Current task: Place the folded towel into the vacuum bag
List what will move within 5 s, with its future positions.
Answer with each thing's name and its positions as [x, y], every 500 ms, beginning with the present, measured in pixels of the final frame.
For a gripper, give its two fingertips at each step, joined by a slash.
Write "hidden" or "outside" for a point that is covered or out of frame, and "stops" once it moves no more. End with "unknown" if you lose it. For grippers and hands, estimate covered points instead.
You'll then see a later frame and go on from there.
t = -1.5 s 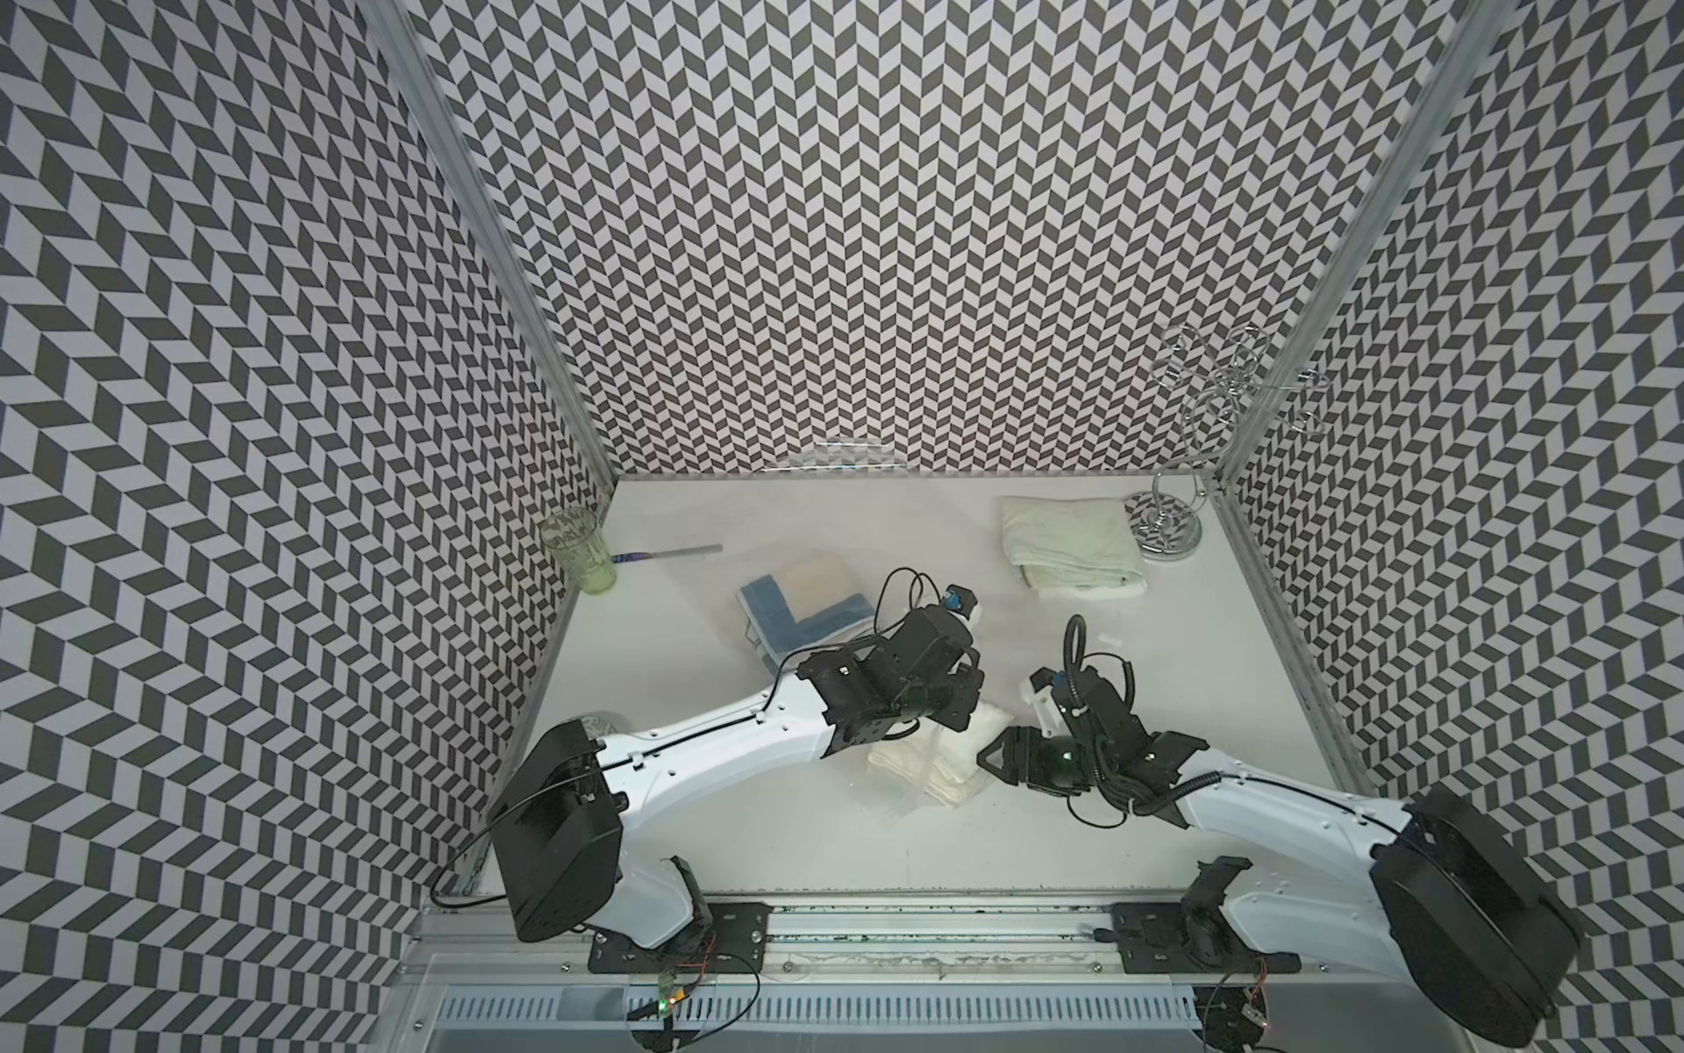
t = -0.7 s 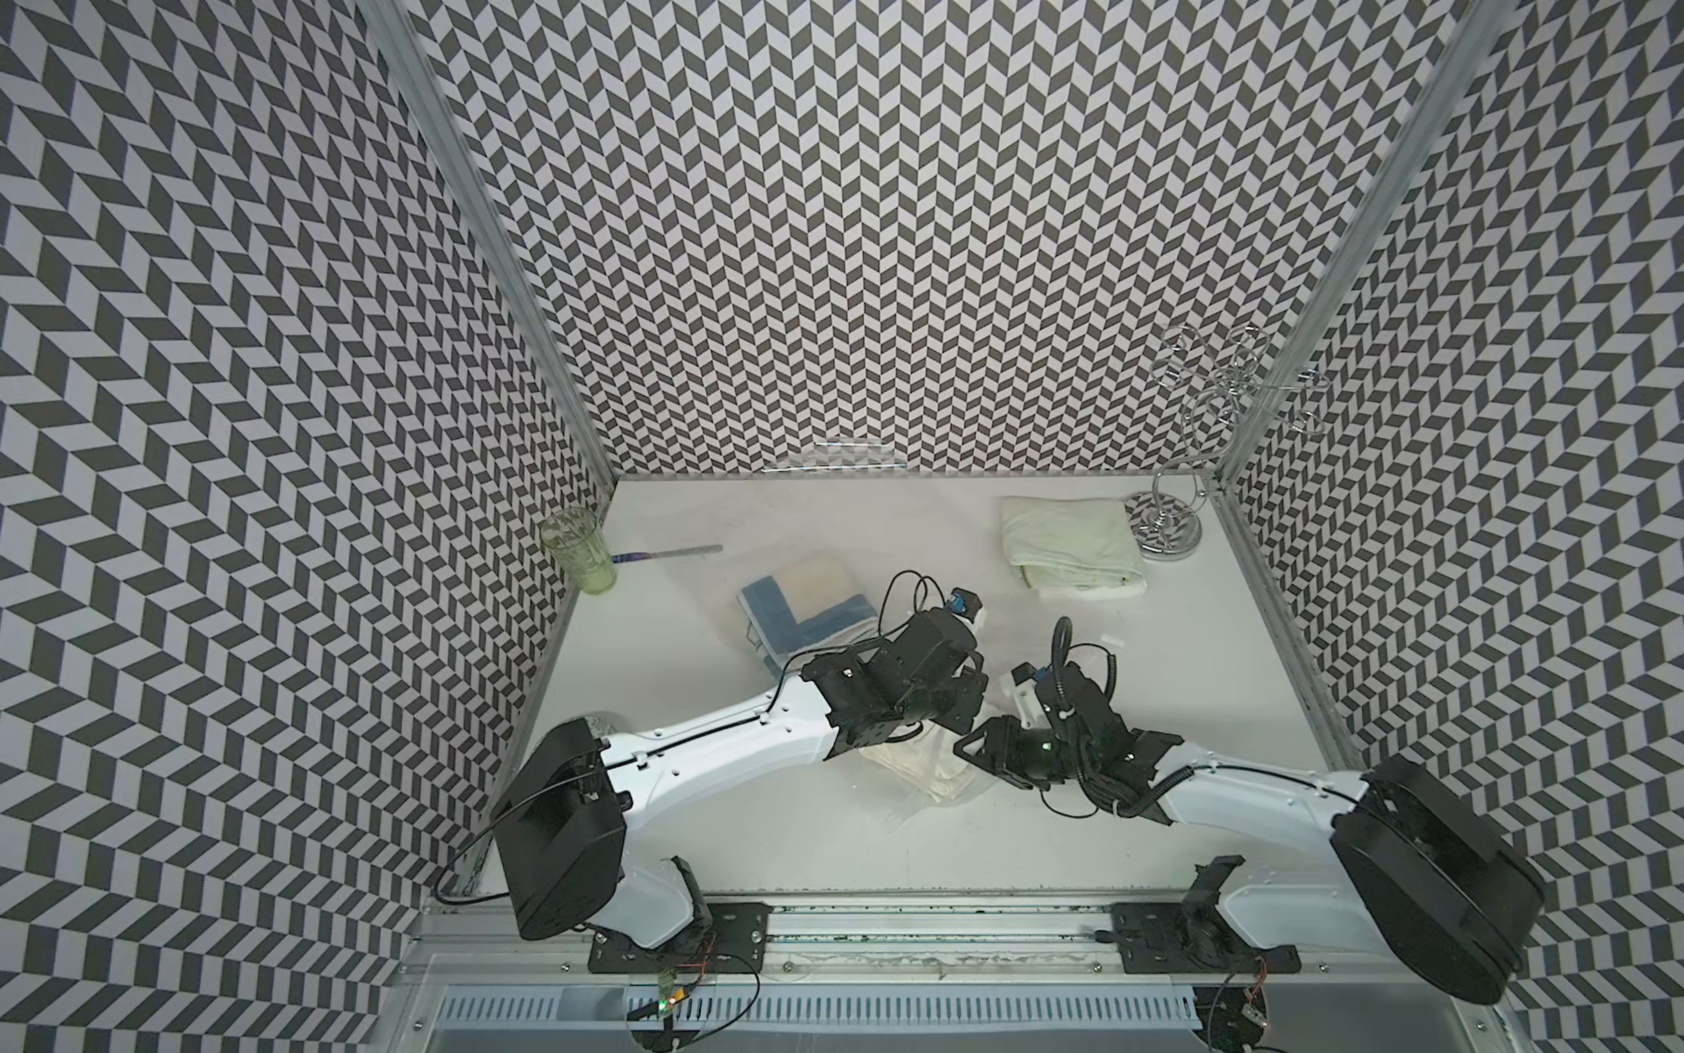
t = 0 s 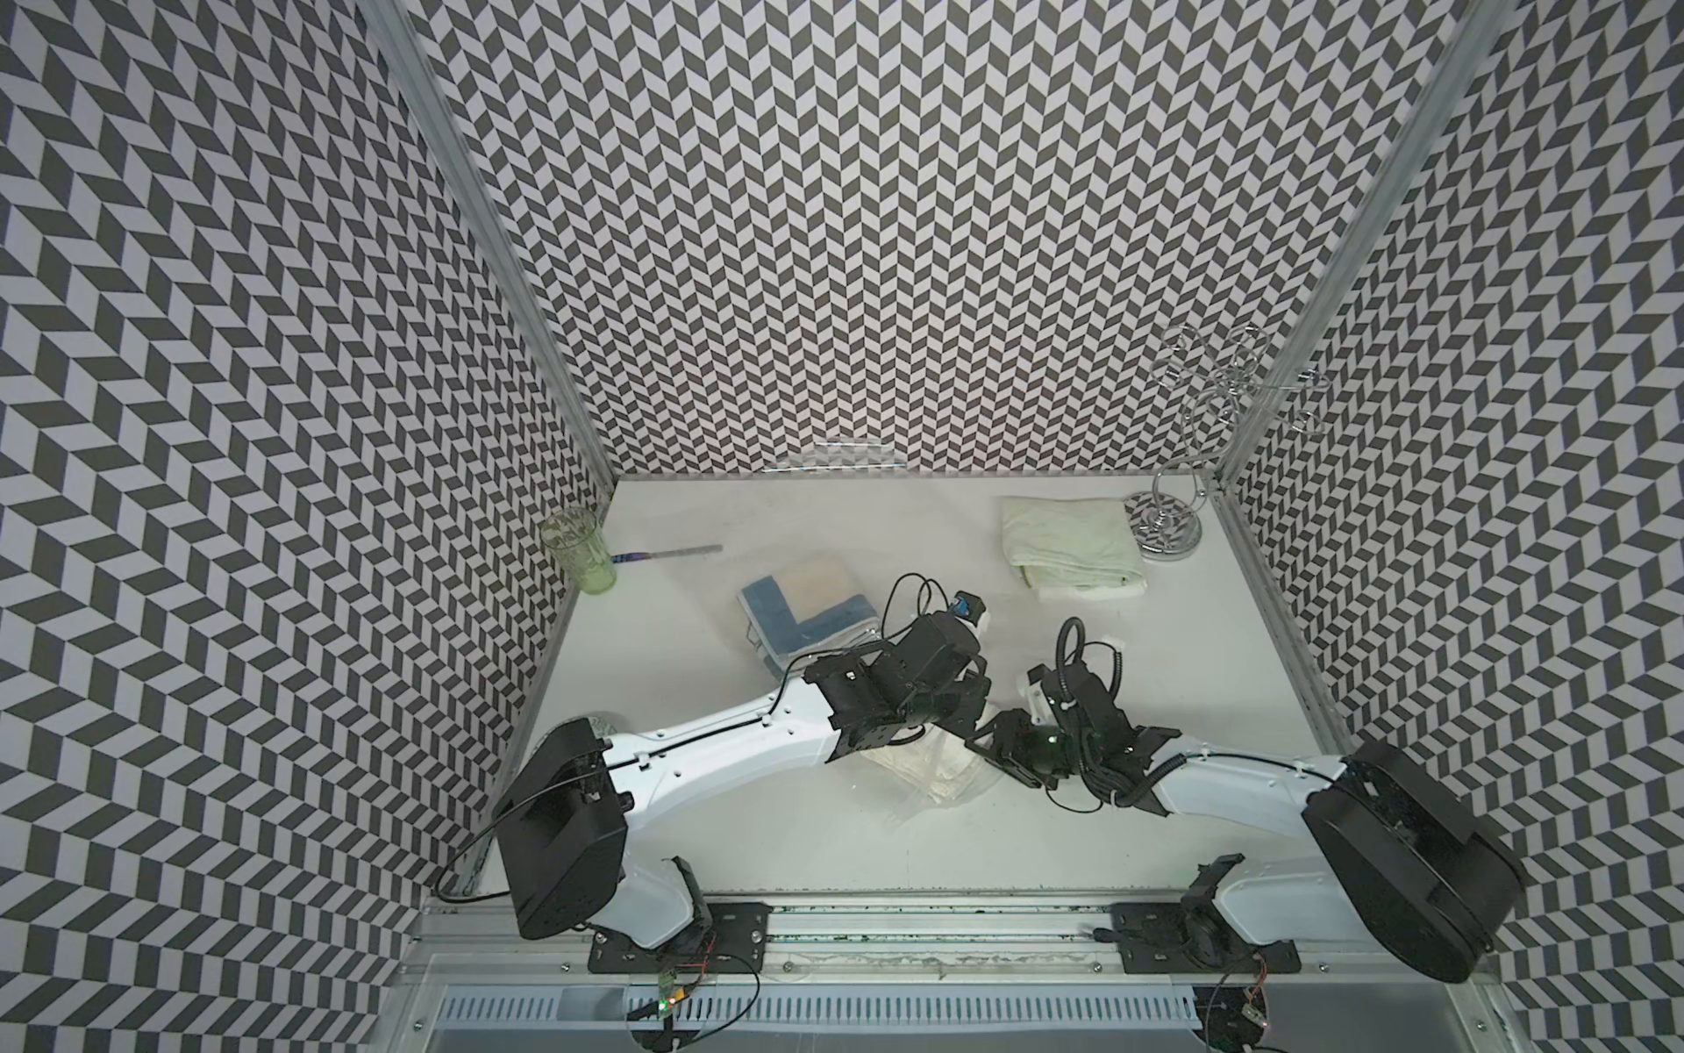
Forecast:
cream folded towel: [926, 750] [916, 745] [905, 740] [890, 732] [884, 723] stops
robot's left gripper: [978, 687]/[978, 688] [979, 688]/[980, 689] [979, 688]/[980, 689] [970, 685]/[971, 685] [973, 683]/[974, 684] [976, 686]/[977, 686] [985, 693]/[986, 694] [976, 699]/[977, 700] [993, 695]/[1003, 700] [982, 660]/[1011, 675] [909, 685]/[936, 689]
robot's right gripper: [965, 744]/[983, 758] [923, 752]/[927, 754] [918, 769]/[919, 770] [896, 747]/[898, 748] [893, 736]/[895, 737] [891, 726]/[893, 728] [890, 715]/[891, 717] [881, 712]/[885, 716] [918, 752]/[943, 766] [1017, 749]/[1044, 761] [1018, 659]/[1028, 662]

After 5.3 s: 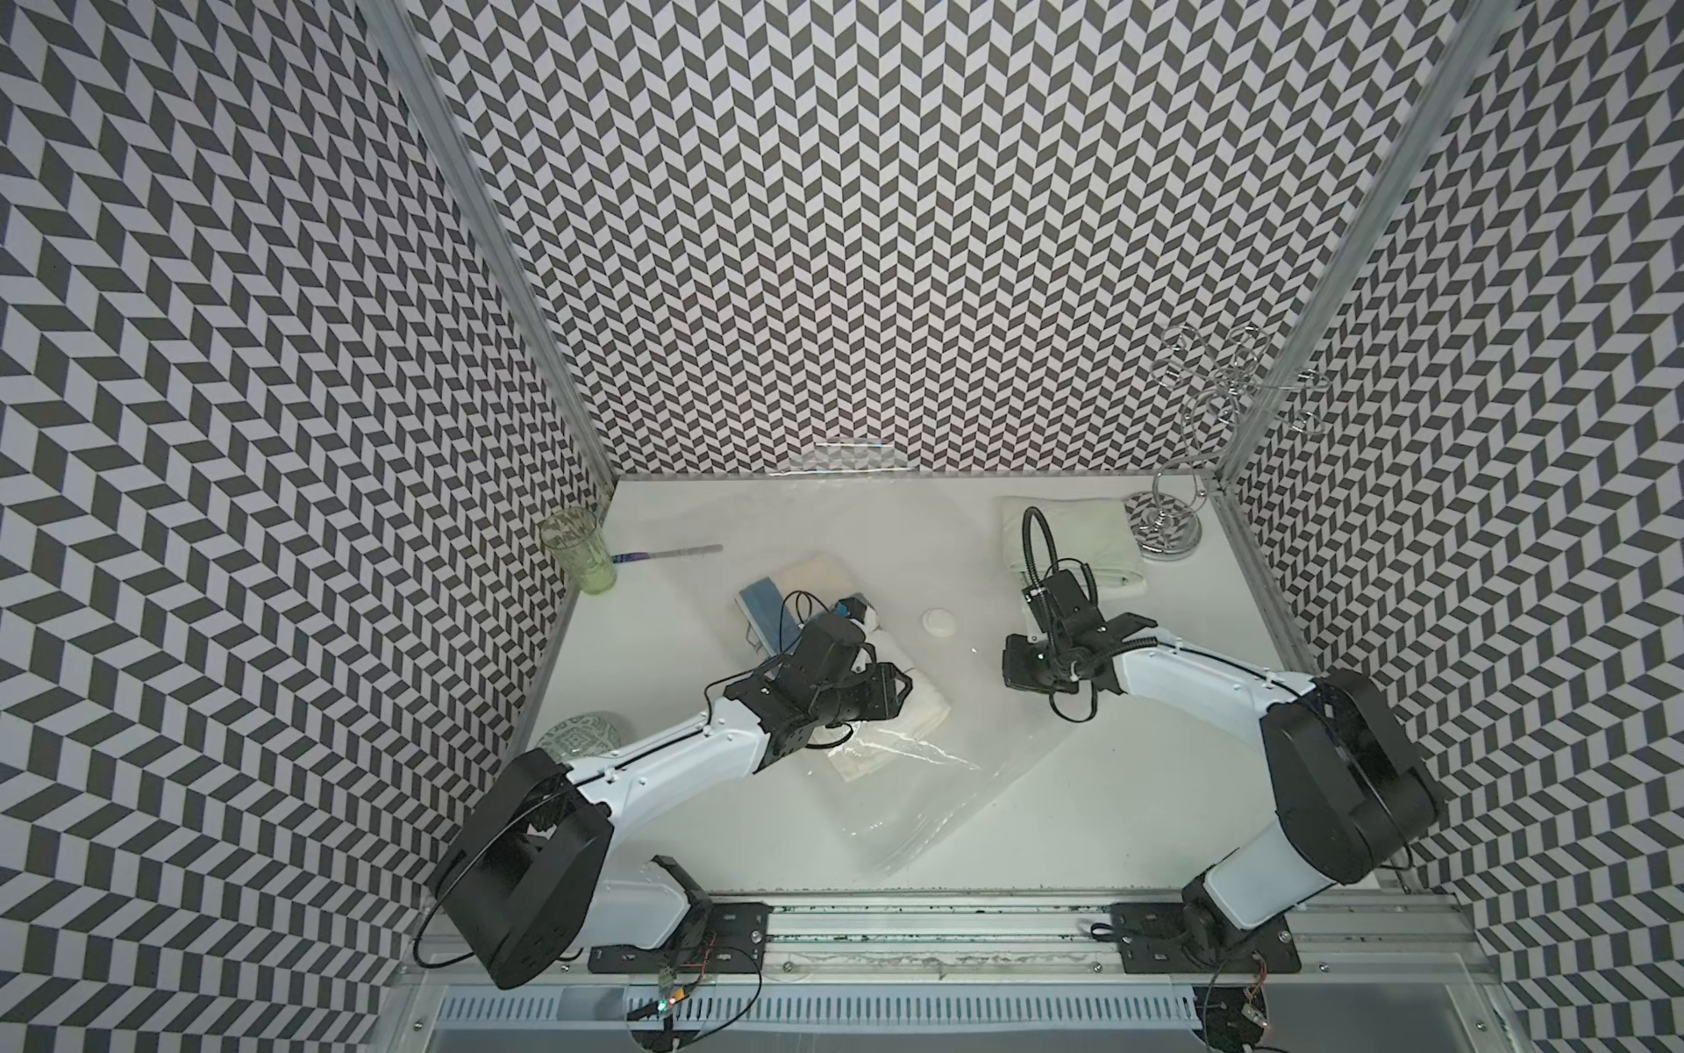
pale green folded towel: [1071, 542] [1071, 542] [1071, 542] [1071, 542] [1071, 542] [1072, 541] [1073, 538] [1064, 535] [1042, 558] [1031, 666] [1044, 687]
robot's left gripper: [887, 687]/[912, 685] [868, 682]/[892, 678] [849, 675]/[874, 669] [952, 648]/[978, 650] [953, 662]/[979, 666] [954, 665]/[979, 670] [947, 664]/[972, 668] [930, 654]/[956, 657] [923, 650]/[949, 652] [884, 600]/[910, 599] [899, 622]/[925, 622]
robot's right gripper: [1004, 672]/[1012, 673] [979, 749]/[985, 749] [981, 723]/[990, 723] [1108, 560]/[1147, 584] [1112, 545]/[1158, 580] [1102, 544]/[1140, 576] [1111, 554]/[1118, 559] [1099, 510]/[1104, 514] [1029, 496]/[1033, 500] [1054, 617]/[1056, 623] [1106, 674]/[1119, 691]

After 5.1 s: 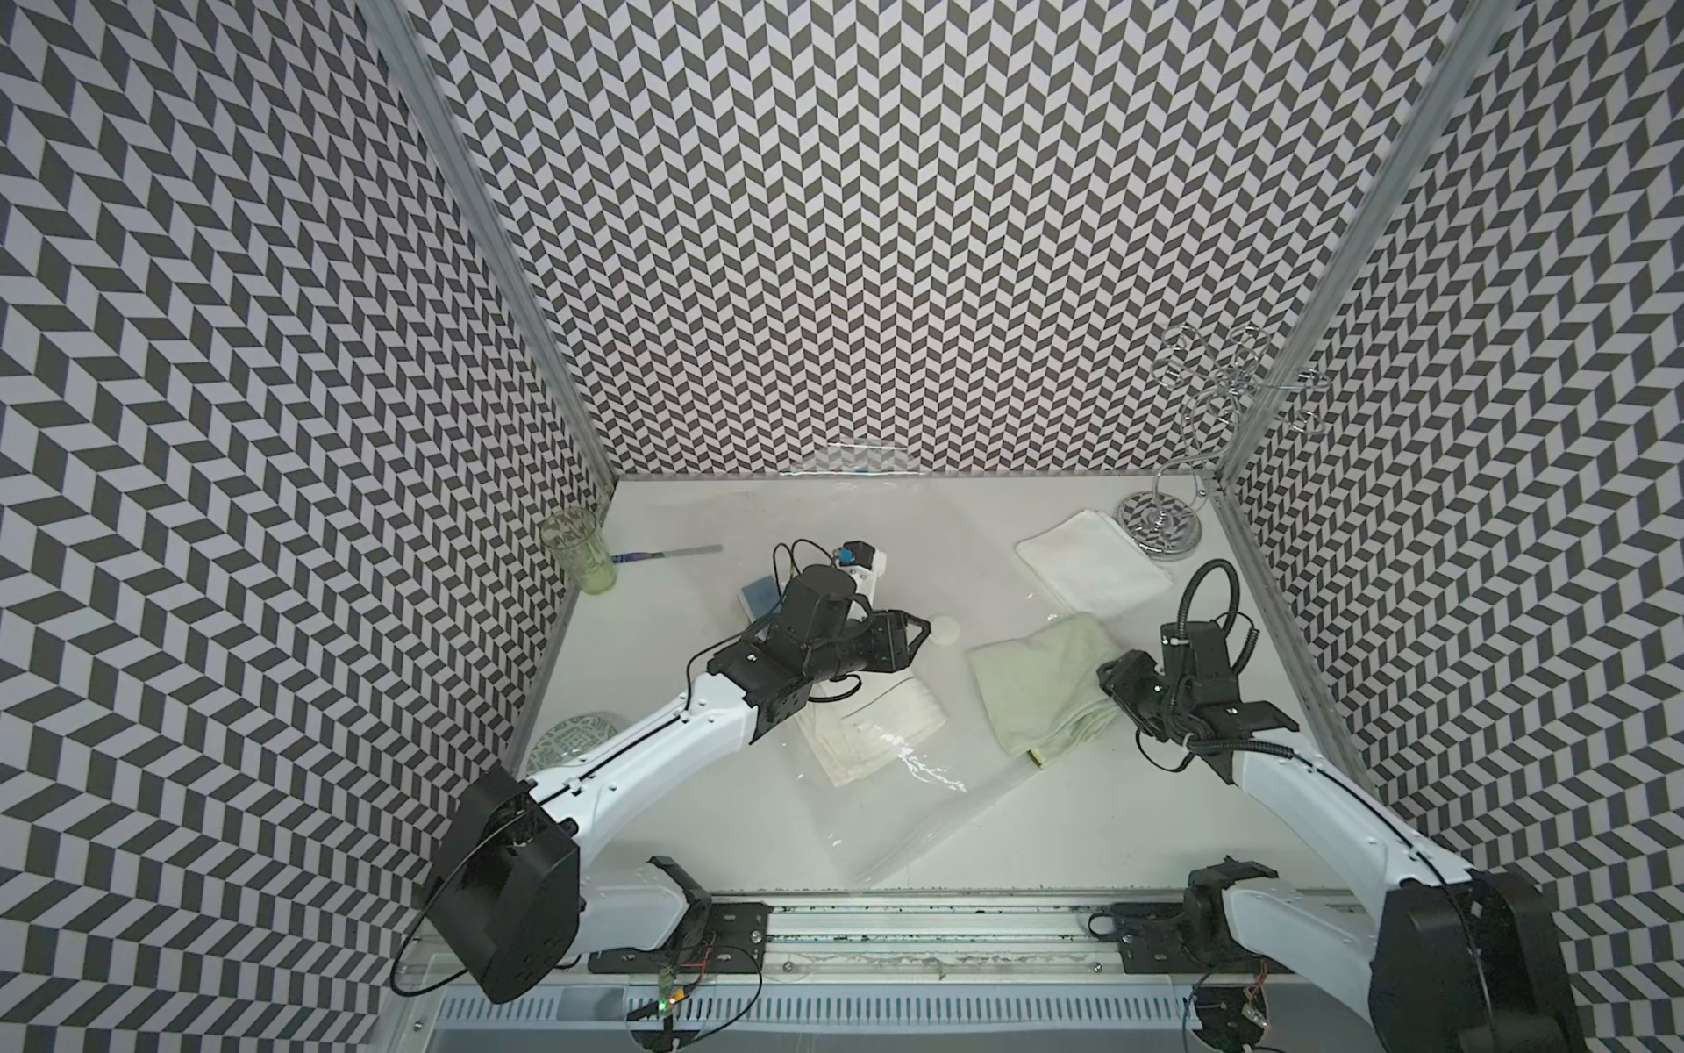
pale green folded towel: [1047, 687] [1047, 692] [1047, 692] [1051, 692] [1058, 691] [1056, 690] [1032, 702] [1009, 714] [991, 723] [983, 726] [972, 730]
robot's left gripper: [904, 627]/[929, 628] [930, 661]/[956, 663] [929, 710]/[954, 712] [907, 721]/[931, 720] [900, 718]/[924, 716] [875, 722]/[898, 718] [866, 703]/[889, 698] [886, 664]/[909, 662] [1001, 703]/[1016, 704] [982, 716]/[990, 716] [974, 718]/[980, 717]
robot's right gripper: [1102, 669]/[1124, 692] [1063, 626]/[1108, 638] [1038, 693]/[1068, 700] [1022, 685]/[1065, 688] [978, 692]/[1014, 682] [1002, 673]/[1009, 672] [946, 697]/[950, 698] [972, 653]/[1007, 661] [1032, 685]/[1069, 697] [1024, 708]/[1040, 712] [983, 697]/[989, 697]

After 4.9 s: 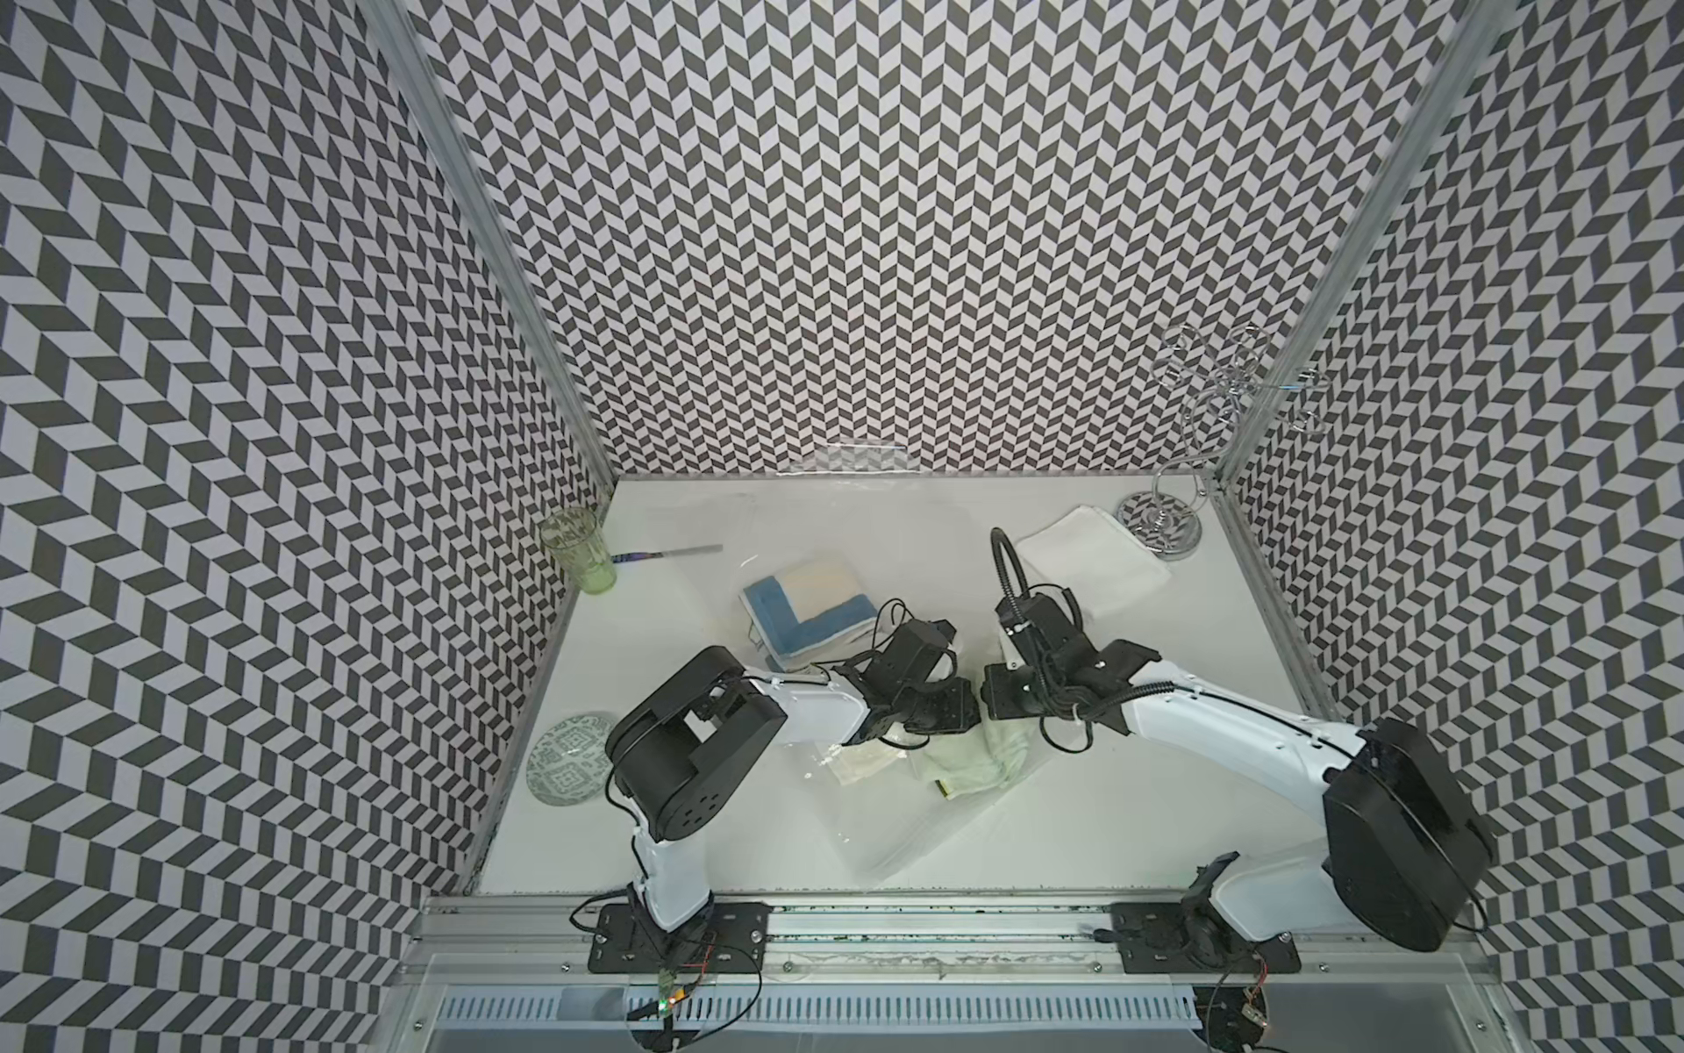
pale green folded towel: [976, 729] [952, 735] [914, 749] [896, 754] [904, 748] [908, 746] [891, 748] [895, 738] [930, 720] [970, 701] [1030, 681]
clear plastic vacuum bag: [902, 661] [898, 658] [890, 658] [881, 655] [881, 654] [881, 653] [871, 651] [865, 649] [873, 651] stops
cream folded towel: [874, 729] [860, 728] [844, 723] [829, 721] [829, 718] [827, 715] [811, 711] [805, 707] [824, 709] [839, 708] [839, 695]
robot's left gripper: [981, 716]/[988, 716] [911, 705]/[915, 704] [908, 722]/[911, 721] [870, 693]/[884, 690] [861, 736]/[873, 732] [876, 737]/[879, 735] [840, 717]/[842, 717] [820, 714]/[824, 712] [828, 699]/[849, 691] [860, 697]/[889, 701] [930, 776]/[966, 817]
robot's right gripper: [983, 694]/[990, 694] [976, 697]/[983, 696] [919, 722]/[925, 720] [929, 713]/[934, 712] [965, 700]/[971, 699] [894, 735]/[907, 729] [848, 748]/[892, 724] [843, 745]/[882, 720] [885, 728]/[899, 720] [997, 661]/[1011, 658] [1080, 643]/[1095, 643]

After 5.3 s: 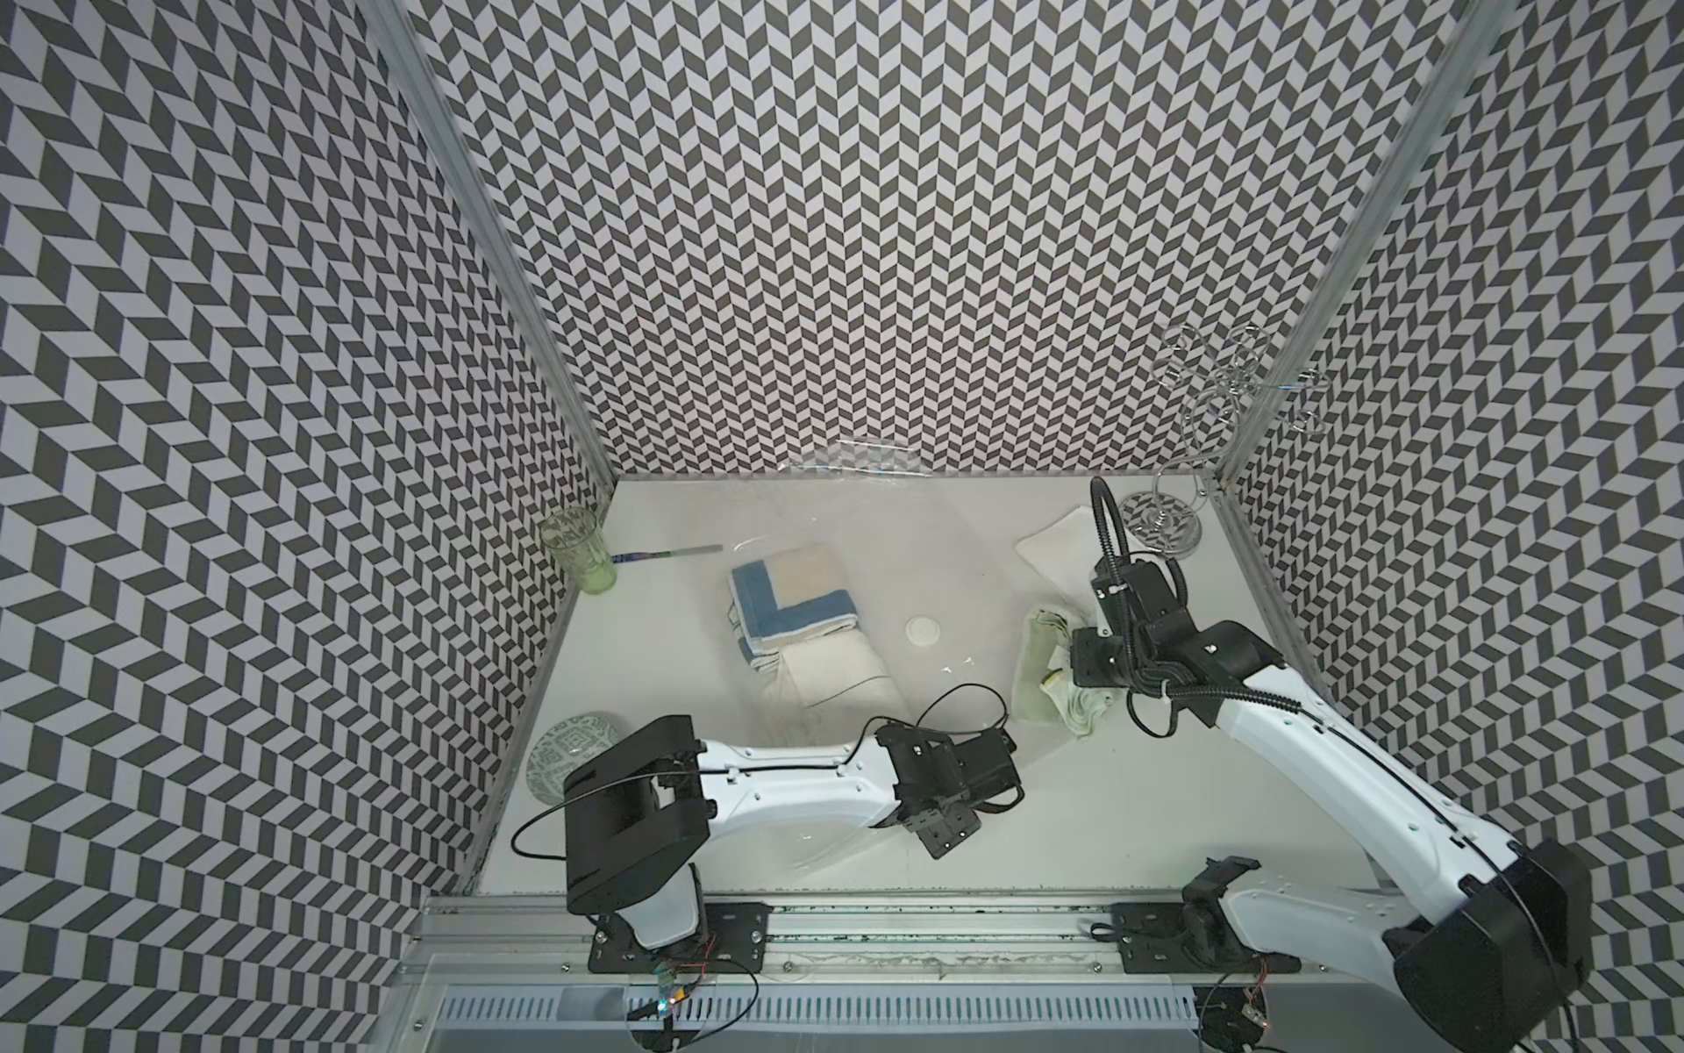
pale green folded towel: [1066, 669] [1066, 669] [1064, 678] [1048, 702] [974, 774] [991, 752] [1009, 730] [1021, 716] [1029, 708] [1037, 687] [1041, 677]
blue and beige folded towel: [792, 598] [792, 598] [792, 598] [792, 598] [795, 598] [796, 599] [797, 600] [800, 603] [805, 608] [808, 619] [810, 627]
cream folded towel: [839, 687] [839, 687] [839, 687] [840, 688] [845, 695] [847, 696] [849, 697] [855, 700] [866, 706] [887, 724] [897, 734]
robot's left gripper: [920, 772]/[951, 821] [912, 765]/[929, 795] [911, 754]/[926, 778] [922, 697]/[922, 698] [935, 669]/[936, 670] [936, 676]/[937, 677] [943, 683]/[944, 684] [957, 703]/[958, 703] [974, 709]/[975, 710] [994, 719]/[995, 719] [999, 721]/[1000, 722]
robot's right gripper: [1077, 652]/[1092, 652] [1079, 651]/[1094, 651] [1091, 650]/[1106, 649] [1074, 683]/[1087, 680] [982, 743]/[994, 735] [996, 704]/[1019, 692] [984, 698]/[1045, 669] [1040, 700]/[1091, 710] [1039, 743]/[1061, 758] [1040, 675]/[1046, 679] [1036, 700]/[1060, 721]

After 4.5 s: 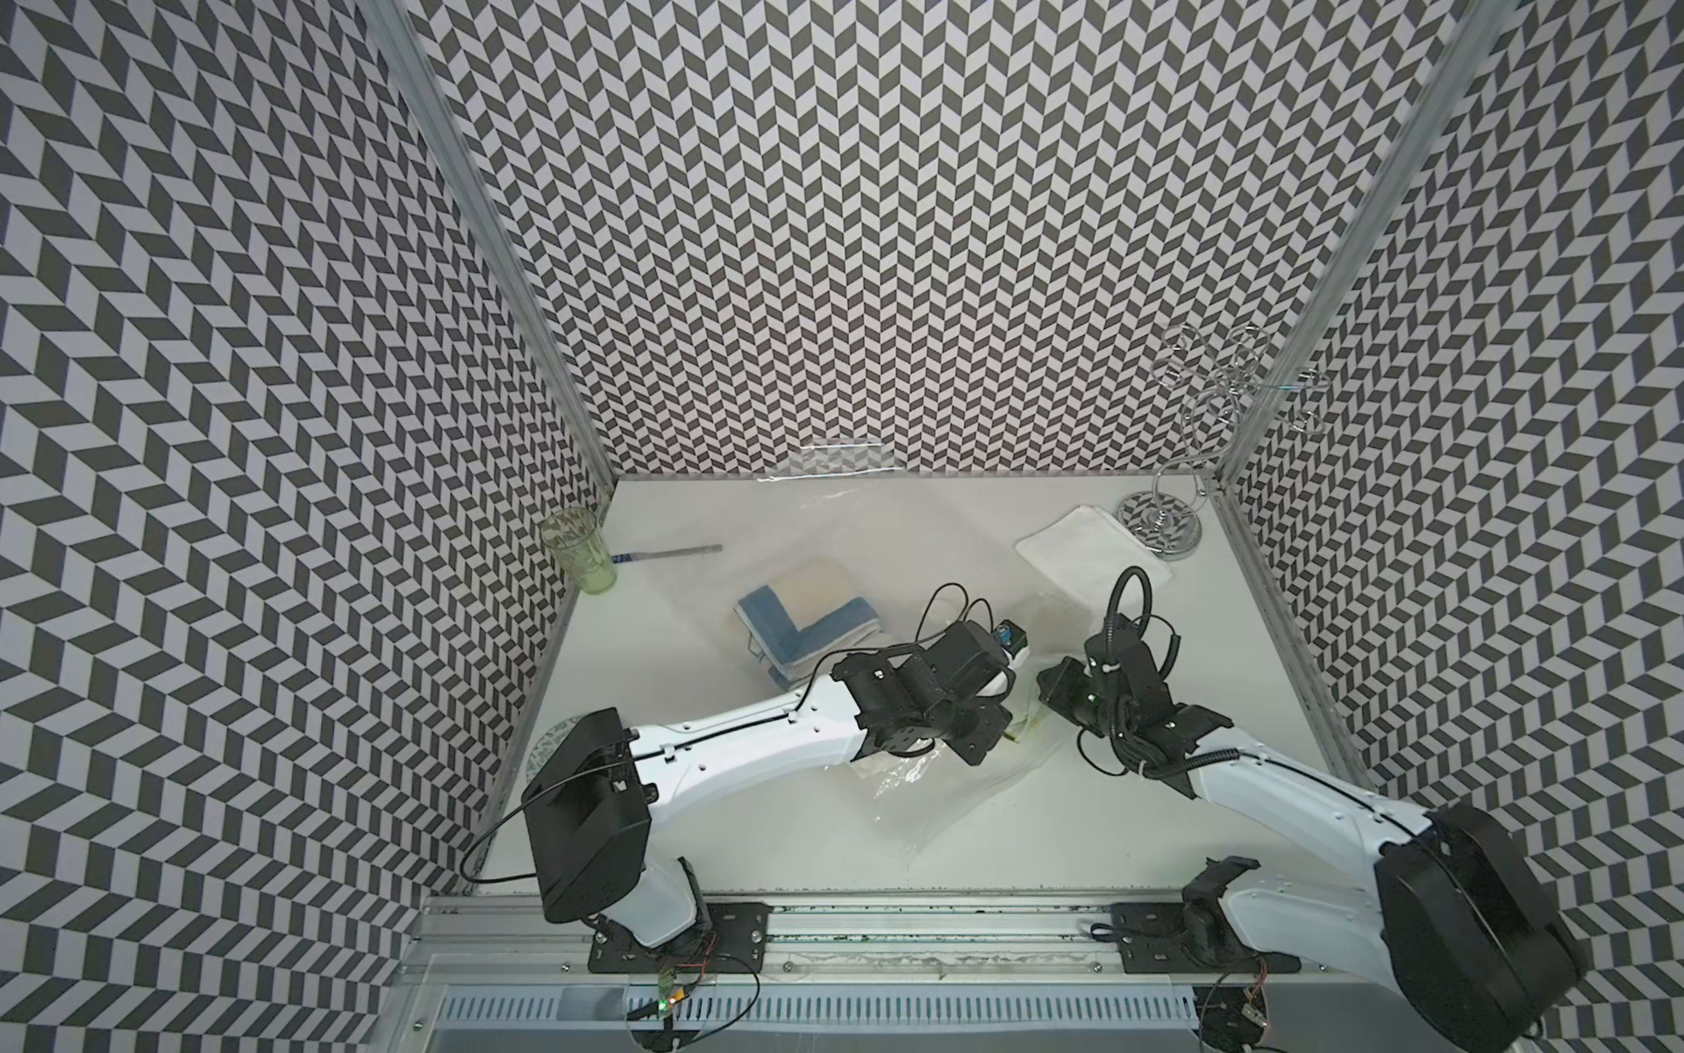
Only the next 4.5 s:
cream folded towel: [887, 724] [897, 734] [907, 744] [912, 750] [909, 750] [905, 750] [909, 743] [905, 740] [905, 742] [911, 753]
robot's left gripper: [994, 719]/[995, 719] [999, 721]/[1000, 722] [1015, 733]/[1016, 734] [1029, 728]/[1031, 731] [1035, 669]/[1062, 693] [1054, 656]/[1056, 658] [1072, 632]/[1073, 633] [1065, 628]/[1065, 629] [1068, 636]/[1069, 637] [1085, 661]/[1086, 662]
robot's right gripper: [1040, 675]/[1046, 679] [1036, 700]/[1060, 721] [1030, 702]/[1040, 713] [1014, 671]/[1017, 673] [1009, 673]/[1012, 675] [1012, 676]/[1014, 678] [1006, 664]/[1009, 665] [973, 624]/[984, 629] [995, 667]/[1011, 685] [1003, 652]/[1009, 660]

